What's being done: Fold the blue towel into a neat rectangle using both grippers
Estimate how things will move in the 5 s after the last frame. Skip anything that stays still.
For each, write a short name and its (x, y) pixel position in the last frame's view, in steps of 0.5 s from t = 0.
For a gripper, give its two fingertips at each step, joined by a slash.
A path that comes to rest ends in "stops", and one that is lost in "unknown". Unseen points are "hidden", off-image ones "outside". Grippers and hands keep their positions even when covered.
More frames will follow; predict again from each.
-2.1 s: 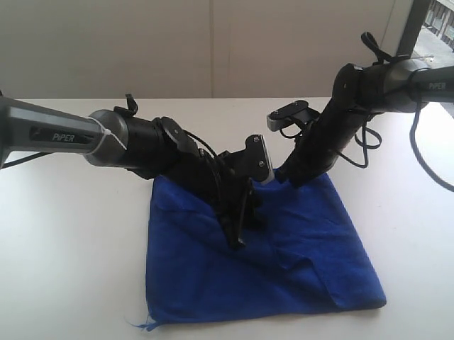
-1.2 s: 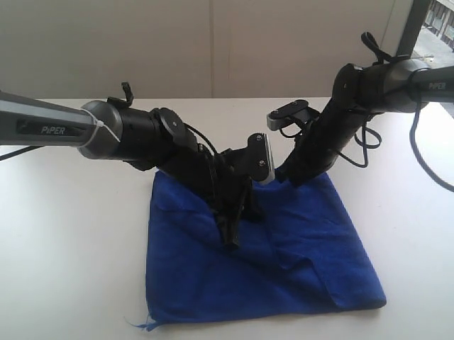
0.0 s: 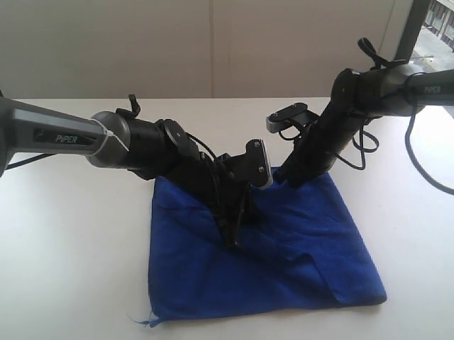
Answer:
blue towel: (256, 247) (257, 246) (247, 246) stops
robot's left gripper: (261, 221)/(262, 224) (265, 214)/(265, 217) (240, 226)/(241, 229) (239, 224)/(239, 227) (232, 230)/(234, 258) (203, 242)/(200, 269) (221, 214)/(223, 247) (223, 229)/(227, 261) (222, 240)/(224, 259) (199, 263)/(199, 266) (174, 282)/(174, 285)

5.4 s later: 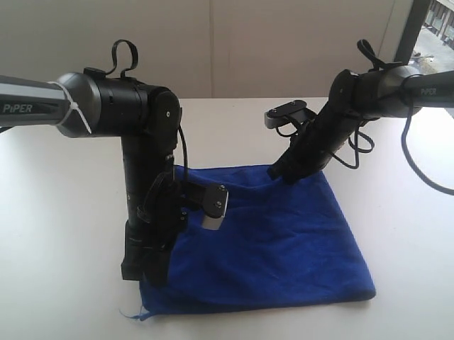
blue towel: (249, 243) (248, 243) (248, 243) (248, 242) (248, 240) (248, 240) (248, 240) (242, 248) (241, 252) stops
robot's left gripper: (159, 283)/(159, 286) (146, 304)/(145, 307) (154, 290)/(149, 312) (157, 260)/(156, 295) (175, 194)/(178, 228) (124, 140)/(145, 153) (127, 141)/(145, 149) (140, 152)/(156, 159) (167, 165)/(178, 175) (189, 183)/(190, 184) (186, 183)/(187, 184)
robot's right gripper: (286, 184)/(286, 184) (286, 184)/(286, 184) (286, 184)/(286, 184) (286, 184)/(286, 184) (291, 138)/(291, 138) (213, 213)/(214, 213) (178, 265)/(178, 265) (164, 300)/(165, 300) (169, 311)/(169, 311) stops

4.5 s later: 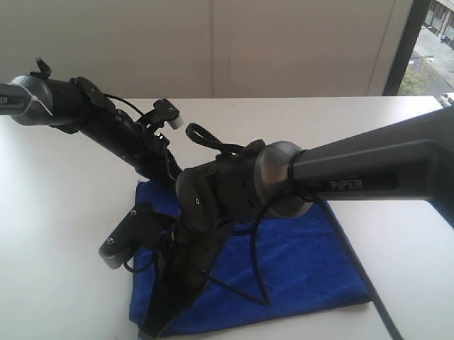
blue towel: (240, 254) (240, 254) (240, 252) (240, 251) (240, 251) (239, 251) (237, 250) (235, 249) stops
robot's left gripper: (189, 183)/(190, 184) (186, 183)/(187, 184) (184, 181)/(185, 183) (186, 151)/(187, 152) (181, 189)/(182, 191) (174, 199)/(175, 200) (166, 199)/(167, 200) (171, 188)/(172, 189) (215, 155)/(216, 156) (222, 177)/(223, 178) (218, 185)/(221, 189)
robot's right gripper: (169, 313)/(169, 312) (170, 314)/(170, 314) (170, 315)/(170, 315) (177, 265)/(177, 265) (331, 243)/(331, 243) (356, 277)/(356, 277) (356, 278)/(356, 278) (335, 239)/(336, 239) (266, 230)/(266, 230) (245, 258)/(245, 258) (246, 264)/(246, 264)

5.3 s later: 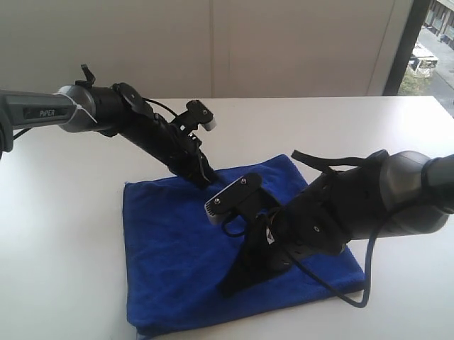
blue towel: (233, 248) (233, 248) (233, 248) (233, 248) (232, 247) (232, 245) (232, 244) (229, 239) stops
robot's left gripper: (217, 179)/(220, 182) (213, 171)/(217, 174) (214, 173)/(224, 185) (214, 173)/(223, 185) (215, 178)/(220, 184) (216, 179)/(219, 183) (210, 169)/(217, 177) (206, 160)/(212, 169) (200, 149)/(214, 168) (195, 140)/(209, 162) (195, 141)/(209, 162)
robot's right gripper: (246, 264)/(246, 264) (248, 267)/(248, 266) (248, 266)/(248, 266) (273, 261)/(273, 261) (265, 267)/(265, 267) (261, 271)/(261, 271) (261, 271)/(261, 271) (260, 272)/(260, 272) (260, 271)/(260, 271) (259, 271)/(259, 271) (259, 267)/(259, 267)

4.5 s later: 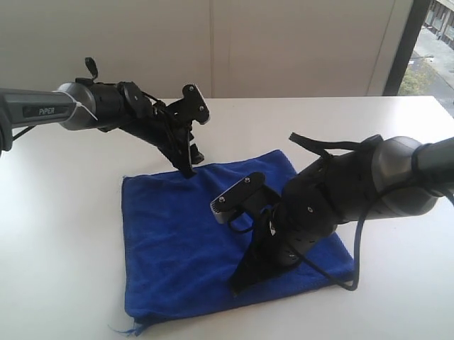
blue towel: (228, 241) (228, 241) (228, 241) (228, 241) (229, 240) (230, 239) (230, 239) (230, 238) (224, 239) (215, 242) (203, 249)
robot's left gripper: (195, 140)/(209, 162) (195, 141)/(209, 162) (189, 139)/(199, 153) (186, 201)/(186, 203) (173, 241)/(174, 243) (173, 241)/(175, 242) (178, 167)/(180, 168) (100, 102)/(103, 104) (27, 140)/(30, 141) (12, 163)/(16, 164) (12, 163)/(16, 164)
robot's right gripper: (259, 271)/(259, 271) (259, 267)/(259, 267) (306, 166)/(306, 166) (289, 148)/(289, 148) (273, 167)/(273, 167) (282, 164)/(282, 164) (290, 139)/(291, 139) (329, 211)/(329, 211) (336, 250)/(336, 250) (331, 274)/(331, 274) (293, 320)/(293, 320)

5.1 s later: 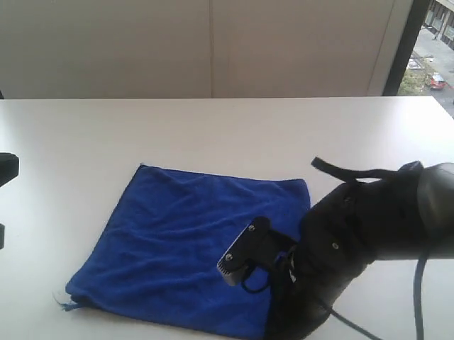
blue towel: (199, 254) (199, 259) (199, 264) (199, 268) (199, 267) (199, 266) (199, 266) (208, 250) (227, 226) (243, 221) (258, 217)
robot's left gripper: (12, 163)/(16, 164) (42, 218)/(45, 219) (73, 260)/(76, 260) (93, 261)/(96, 262) (107, 245)/(109, 246) (102, 229)/(104, 230) (75, 252)/(78, 253) (76, 249)/(78, 249) stops
robot's right gripper: (286, 334)/(287, 333) (186, 300)/(186, 300) (248, 201)/(248, 201) (273, 231)/(273, 231) (277, 241)/(277, 241) (236, 169)/(236, 169) (169, 184)/(169, 184) (196, 171)/(196, 171) (251, 155)/(251, 155) (280, 157)/(280, 157) (307, 161)/(307, 161)

